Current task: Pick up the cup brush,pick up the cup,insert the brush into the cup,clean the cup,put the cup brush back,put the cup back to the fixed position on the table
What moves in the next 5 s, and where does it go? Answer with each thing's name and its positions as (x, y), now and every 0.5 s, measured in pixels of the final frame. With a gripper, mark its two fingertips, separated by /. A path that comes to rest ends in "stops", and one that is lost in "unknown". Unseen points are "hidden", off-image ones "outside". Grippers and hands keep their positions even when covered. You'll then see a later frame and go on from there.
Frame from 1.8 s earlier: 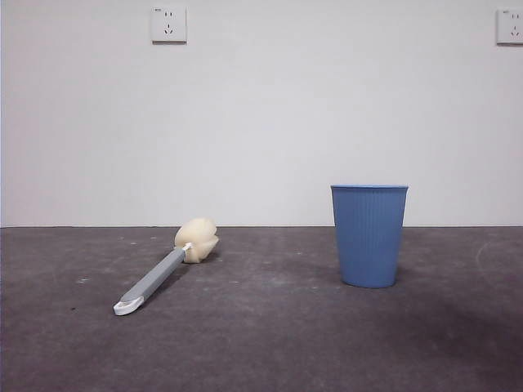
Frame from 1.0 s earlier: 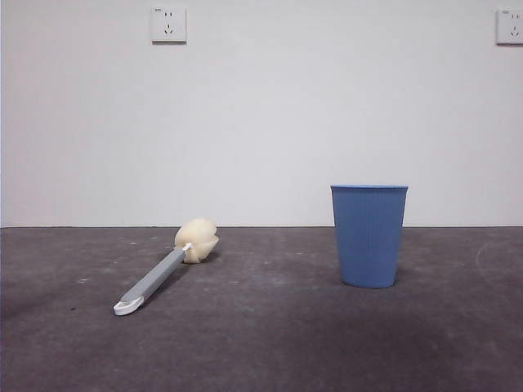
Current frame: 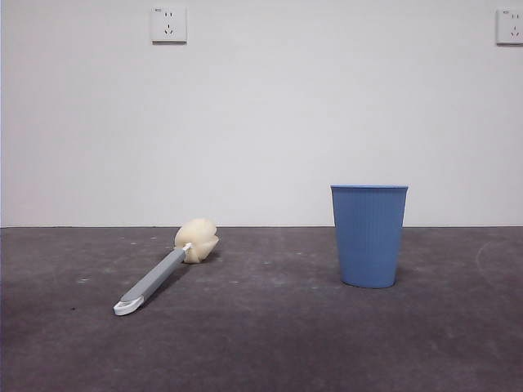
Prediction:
cup brush with grey handle and cream sponge head: (169, 265) (169, 265) (169, 265) (169, 265) (169, 265) (169, 265) (170, 239) (141, 146) (97, 67) (86, 73) (82, 75)
left gripper: outside outside outside outside (105, 247)/(182, 242) (119, 288)/(176, 294) (127, 261)/(154, 268) (88, 161)/(106, 168) (34, 79)/(46, 85) (11, 83)/(20, 88) (8, 85)/(16, 90)
right gripper: outside outside outside outside outside outside outside outside (369, 180)/(447, 206) (342, 224)/(415, 235) (336, 231)/(400, 238)

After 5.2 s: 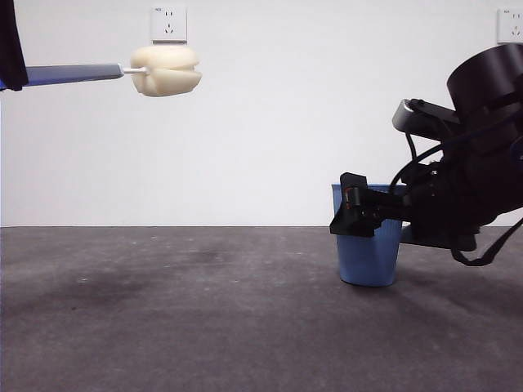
cup brush with grey handle and cream sponge head: (83, 73) (84, 77) (117, 147) (153, 172) (191, 196) (193, 210) (158, 194) (194, 200) (192, 216) (117, 167) (157, 183)
blue ribbed plastic cup: (369, 234) (366, 227) (391, 203) (410, 207) (392, 205) (366, 203) (389, 204) (372, 200) (359, 198) (417, 176) (408, 49)
left gripper: (11, 84)/(20, 89) (5, 87)/(13, 92) (5, 155)/(12, 159) (30, 179)/(27, 185) (69, 203)/(63, 212) (90, 219)/(87, 228) (22, 194)/(18, 202) (77, 209)/(71, 217) (98, 233)/(91, 242) (20, 178)/(17, 184) (107, 203)/(127, 208)
right gripper: (331, 230)/(391, 237) (330, 225)/(385, 230) (363, 225)/(409, 192) (410, 249)/(415, 182) (403, 258)/(390, 175) (380, 257)/(363, 171) (397, 258)/(386, 172) (380, 255)/(370, 169) (366, 254)/(357, 167) (400, 214)/(420, 154) (362, 58)/(435, 48)

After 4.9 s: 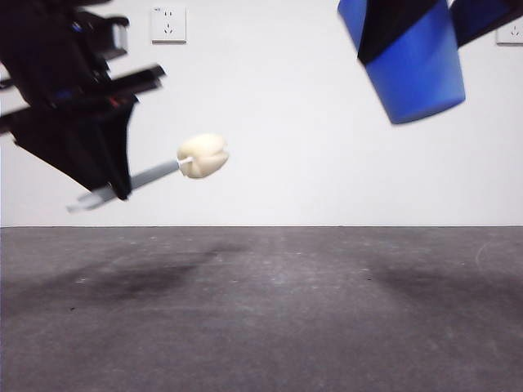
cup brush with grey handle and cream sponge head: (155, 173) (166, 254) (173, 264) stops
blue ribbed plastic cup: (407, 51) (413, 34) (411, 34) (372, 67) (355, 178) (348, 224) (349, 228) (354, 234) stops
left gripper: (105, 193)/(124, 198) (124, 276)/(146, 282) (132, 290)/(165, 290) (124, 225)/(172, 215) (68, 69)/(115, 38) (47, 36)/(95, 0) (45, 37)/(92, 2) (33, 44)/(79, 7) (10, 53)/(48, 11) (0, 56)/(17, 30) (0, 56)/(5, 42)
right gripper: (362, 62)/(433, 51) (364, 33)/(445, 33) (361, 32)/(443, 34) (329, 69)/(402, 75) (321, 182)/(380, 185) (315, 229)/(372, 229) (318, 233)/(377, 233) (346, 213)/(415, 216) (425, 99)/(492, 121) (481, 64)/(519, 91) (502, 80)/(521, 100)

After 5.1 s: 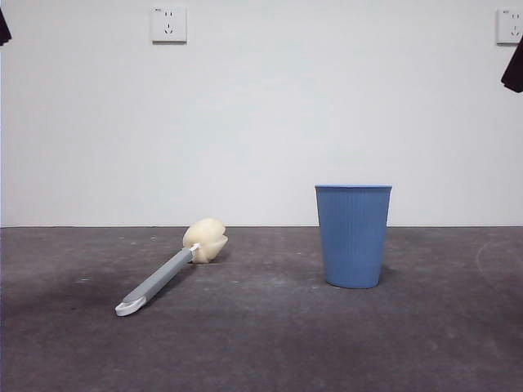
right gripper: (504, 83)/(521, 101) (504, 83)/(521, 101) (504, 83)/(521, 101) (504, 83)/(521, 101) (504, 83)/(521, 101) (504, 83)/(521, 101) (504, 83)/(521, 101) (503, 47)/(521, 65) (503, 8)/(521, 24) outside outside

